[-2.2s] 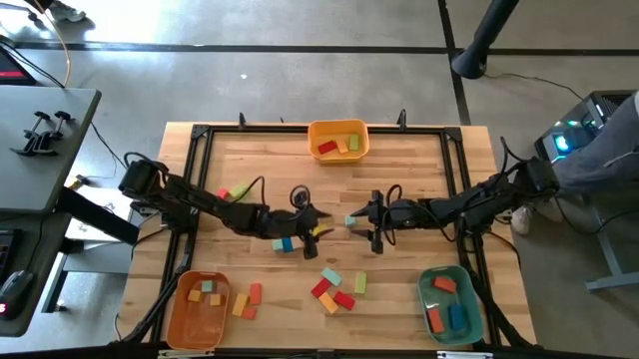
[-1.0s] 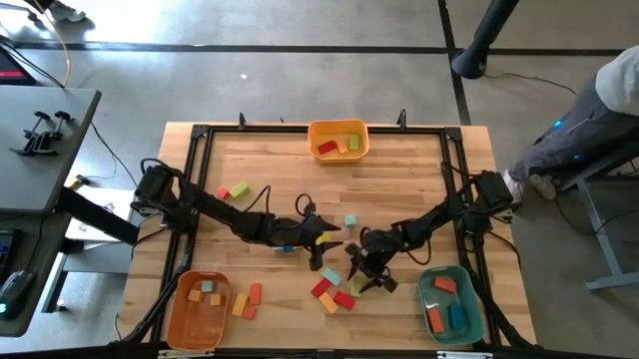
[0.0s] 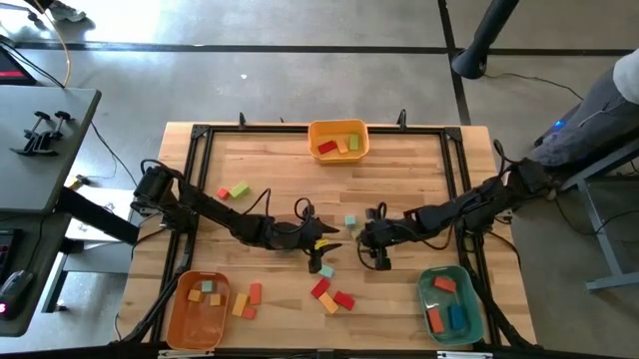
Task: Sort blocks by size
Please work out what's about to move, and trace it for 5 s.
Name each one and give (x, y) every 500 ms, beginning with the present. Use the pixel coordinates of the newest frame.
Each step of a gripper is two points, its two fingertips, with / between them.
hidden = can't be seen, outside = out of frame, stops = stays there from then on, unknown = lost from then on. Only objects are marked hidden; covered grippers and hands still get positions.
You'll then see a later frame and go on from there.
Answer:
long green block: (359, 233) (361, 233) (361, 233) (361, 236) (360, 239) (346, 174) (337, 135) hidden (343, 137) stops
robot's left gripper: (340, 232)/(342, 244) (339, 238)/(340, 250) (340, 232)/(342, 244) (340, 231)/(342, 243) (317, 216)/(321, 227) (305, 196)/(311, 205) (302, 181)/(308, 190) (304, 183)/(311, 191) (316, 197)/(321, 207) (341, 200)/(344, 213) (343, 198)/(346, 210)
robot's right gripper: (357, 250)/(356, 239) (363, 236)/(363, 225) (367, 239)/(364, 224) (364, 242)/(361, 231) (357, 244)/(356, 237) (337, 164)/(339, 158) (342, 138)/(348, 132) (348, 139)/(353, 132) (349, 167)/(351, 158) (349, 219)/(347, 209) (353, 238)/(349, 229)

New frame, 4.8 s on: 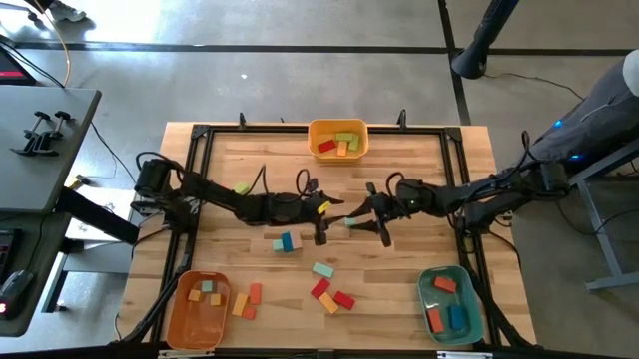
small teal cube: (350, 220) (350, 220) (350, 220) (350, 221) (348, 223) (336, 229) (300, 249) hidden hidden hidden (193, 311)
robot's left gripper: (344, 203)/(347, 215) (343, 200)/(346, 211) (354, 215)/(354, 230) (354, 215)/(355, 232) (355, 220)/(355, 228) (341, 214)/(342, 220) (289, 265)/(289, 273) (214, 307)/(219, 312) (205, 311)/(210, 317) (191, 310)/(202, 319) (222, 295)/(233, 304)
robot's right gripper: (350, 227)/(347, 218) (365, 239)/(359, 229) (371, 213)/(368, 202) (367, 206)/(366, 196) (367, 210)/(366, 199) (367, 209)/(366, 199) (362, 212)/(360, 203) (357, 213)/(355, 203) stops

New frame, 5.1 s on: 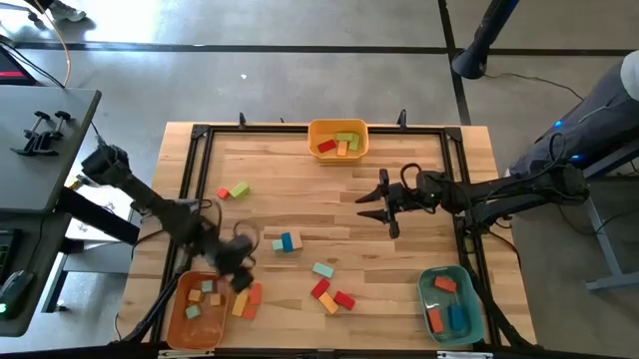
robot's left gripper: (242, 277)/(250, 287) (280, 174)/(290, 186) (284, 211)/(284, 227) (313, 232)/(314, 248) (336, 222)/(336, 241) (302, 217)/(303, 235) (253, 199)/(265, 212) (283, 210)/(289, 226) (300, 237)/(300, 255) (324, 214)/(328, 232) (304, 213)/(314, 226)
robot's right gripper: (357, 213)/(355, 203) (357, 215)/(355, 205) (356, 210)/(355, 201) (356, 209)/(355, 200) (354, 199)/(355, 190) stops

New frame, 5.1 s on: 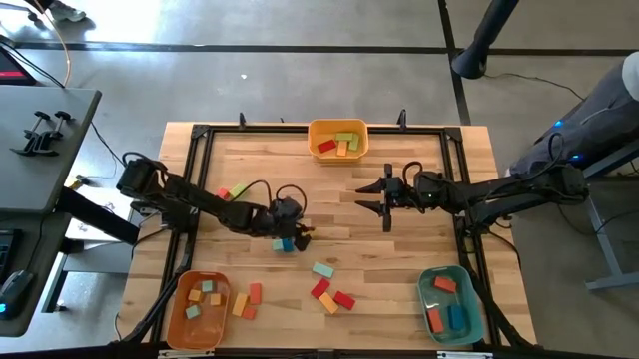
plain wooden block: hidden hidden hidden hidden hidden (337, 208) (336, 214) (335, 217) (363, 224) (402, 256) (425, 286)
robot's left gripper: (304, 216)/(314, 228) (302, 217)/(312, 230) (300, 206)/(307, 219) (295, 210)/(300, 220) (329, 215)/(330, 220) (344, 203)/(344, 209) (341, 207)/(340, 215) (341, 212)/(341, 220) (343, 211)/(342, 227) stops
robot's right gripper: (355, 201)/(355, 192) (355, 202)/(355, 192) (355, 202)/(355, 192) (355, 204)/(356, 194) (359, 217)/(357, 207) (348, 225)/(346, 213) (330, 228)/(328, 212) (324, 225)/(324, 212) (347, 220)/(349, 211) (396, 276)/(397, 269) (442, 297)/(447, 291)

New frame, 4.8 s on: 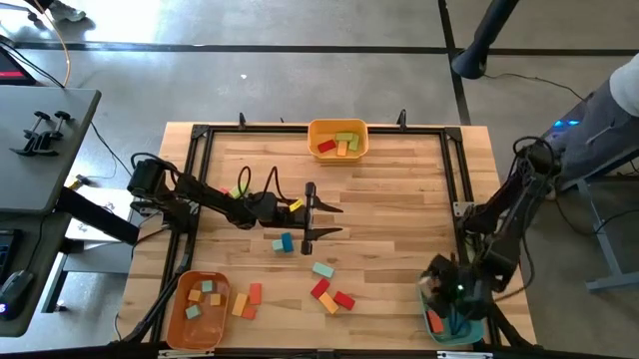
plain wooden block: (425, 286) hidden hidden hidden (436, 294) stops
long teal block: (323, 269) (323, 269) (323, 269) (323, 269) (323, 269) (323, 269) (323, 269) (323, 269) (326, 252) (330, 188) (327, 138)
robot's left gripper: (343, 213)/(343, 228) (343, 213)/(343, 228) (343, 212)/(343, 228) (343, 212)/(343, 228) (344, 214)/(343, 230) (317, 243)/(312, 255) (318, 261)/(310, 274) (323, 266)/(315, 276) (323, 261)/(321, 266) (327, 177)/(329, 183) (320, 134)/(323, 140)
robot's right gripper: (428, 301)/(432, 295) (452, 308)/(455, 299) (444, 302)/(448, 290) (438, 298)/(444, 284) (374, 245)/(379, 231) (348, 223)/(352, 209) (347, 234)/(349, 219) (347, 234)/(349, 219) (359, 248)/(360, 233) (361, 243)/(362, 228) (360, 240)/(361, 225)

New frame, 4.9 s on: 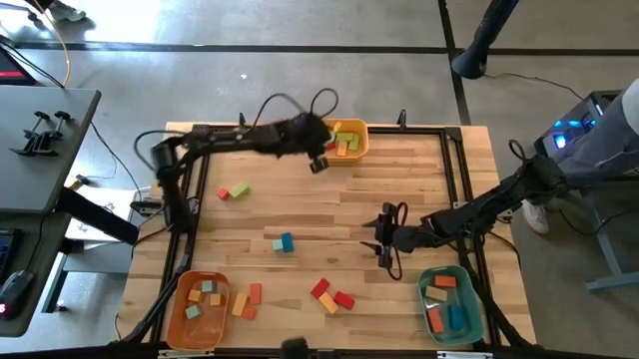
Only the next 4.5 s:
robot's left gripper: (322, 140)/(324, 145) (317, 128)/(320, 135) (321, 127)/(325, 135) (331, 181)/(332, 188) (317, 219)/(319, 227) (302, 247)/(305, 256) (278, 260)/(282, 266) (262, 247)/(270, 260) (273, 238)/(279, 253) (281, 246)/(283, 252)
robot's right gripper: (360, 242)/(362, 227) (359, 240)/(362, 225) (360, 240)/(362, 225) (358, 237)/(361, 222) (350, 233)/(352, 218) (350, 247)/(349, 231) stops

